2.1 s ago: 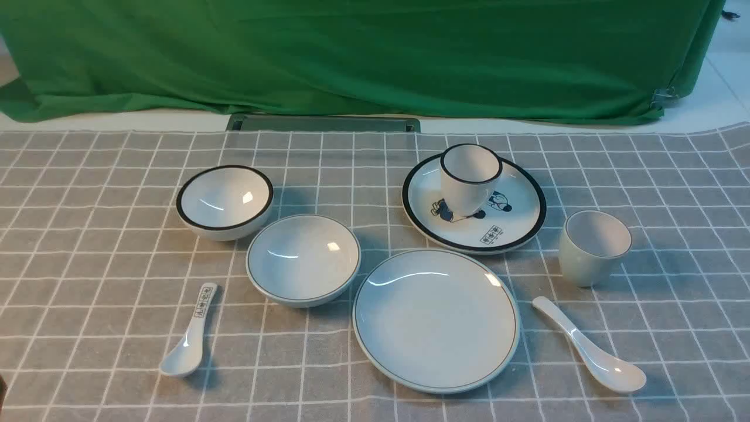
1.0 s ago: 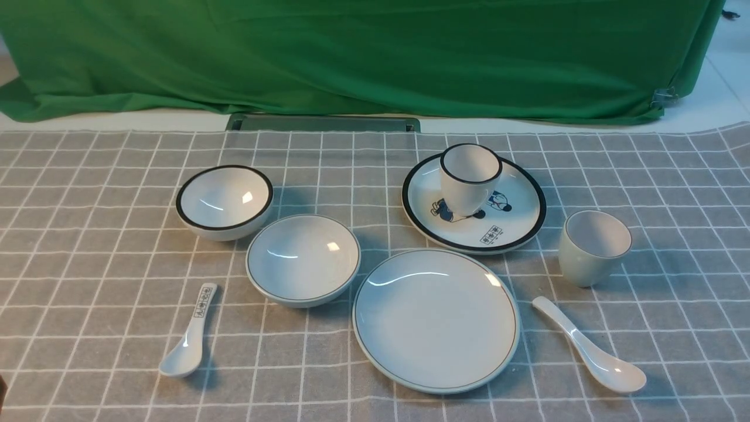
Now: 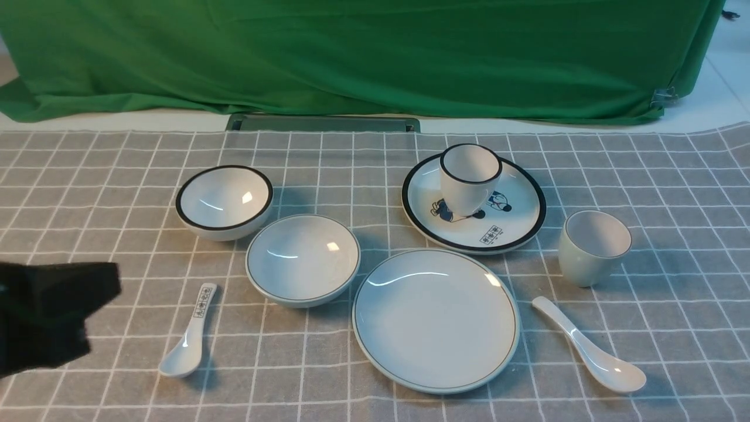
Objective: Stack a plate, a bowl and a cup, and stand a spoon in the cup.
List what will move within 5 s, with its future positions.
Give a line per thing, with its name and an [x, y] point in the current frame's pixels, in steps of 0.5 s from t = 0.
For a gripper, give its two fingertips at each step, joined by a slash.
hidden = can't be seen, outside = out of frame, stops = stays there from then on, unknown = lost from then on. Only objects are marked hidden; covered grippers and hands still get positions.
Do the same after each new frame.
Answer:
white bowl with thin rim line: [304, 260] [304, 260] [304, 260] [304, 260] [304, 260] [302, 257] [341, 264] [427, 289] [430, 301] stops
robot's left gripper: [90, 277]/[92, 277] [184, 281]/[186, 282] [231, 319]/[233, 320] [275, 331]/[276, 332] [299, 280]/[304, 293] [308, 280]/[309, 320] [310, 286]/[310, 289] [436, 342]/[436, 346] [450, 333]/[449, 352] [429, 227]/[454, 268] [247, 315]/[248, 316]
robot's right gripper: outside outside outside outside outside outside outside outside outside [654, 310]/[687, 288] [556, 240]/[583, 227]

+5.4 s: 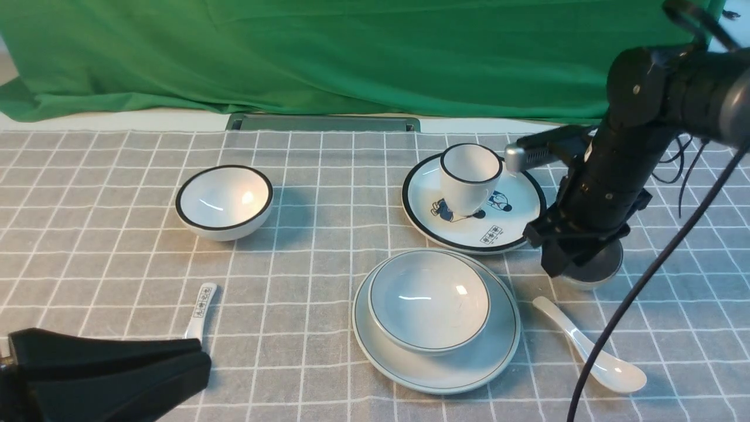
white cup with thin rim line: [589, 254] [595, 249] [592, 250] [470, 280] [441, 287] [432, 287] stops
plain white ceramic spoon: [592, 348] [592, 348] [592, 348] [592, 348] [592, 348] [592, 348] [592, 348] [592, 348] [547, 283] [478, 224] [428, 236]
robot's left gripper: [179, 342]/[179, 343] [184, 351]/[185, 352] [185, 373]/[185, 374] [177, 355]/[178, 357] [175, 353]/[176, 354] [174, 350]/[174, 351] [175, 359]/[175, 360] stops
robot's right gripper: [549, 268]/[573, 258] [565, 260]/[575, 254] [573, 242]/[579, 238] [436, 287]/[441, 282] [416, 292]/[423, 285] [439, 274]/[466, 247] [566, 312]/[595, 291] [543, 335]/[568, 317] [553, 300]/[565, 292] [453, 164]/[467, 158] [416, 196]/[429, 191]

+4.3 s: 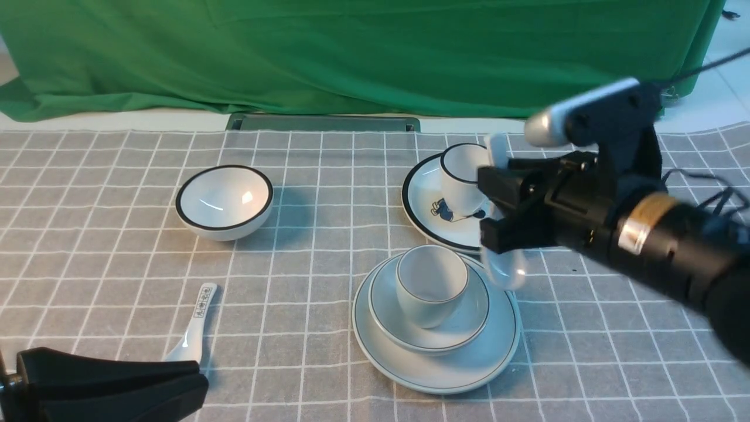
plain white ceramic spoon: [502, 218] [451, 230] [425, 241] [426, 250] stops
robot's left gripper: [178, 363]/[178, 365] [177, 363]/[177, 365] [177, 364]/[177, 366] [181, 361]/[182, 362] [200, 396]/[201, 397] [213, 413]/[214, 414] [218, 421]/outside outside outside outside [215, 415]/[216, 417]
robot's right gripper: [482, 166]/[497, 160] [423, 180]/[437, 175] [410, 207]/[432, 197] [445, 222]/[465, 209] [668, 315]/[686, 304] [687, 308]/[709, 295] outside outside outside stops

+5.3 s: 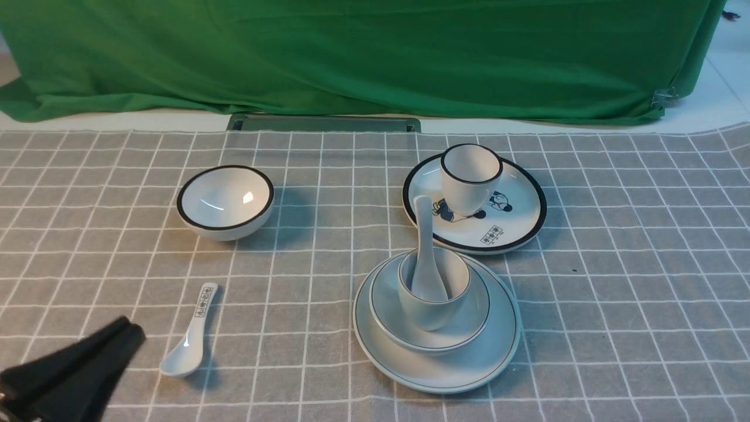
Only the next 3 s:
robot's left gripper: [141, 335]/[143, 336] outside [21, 382]/[23, 382] stops

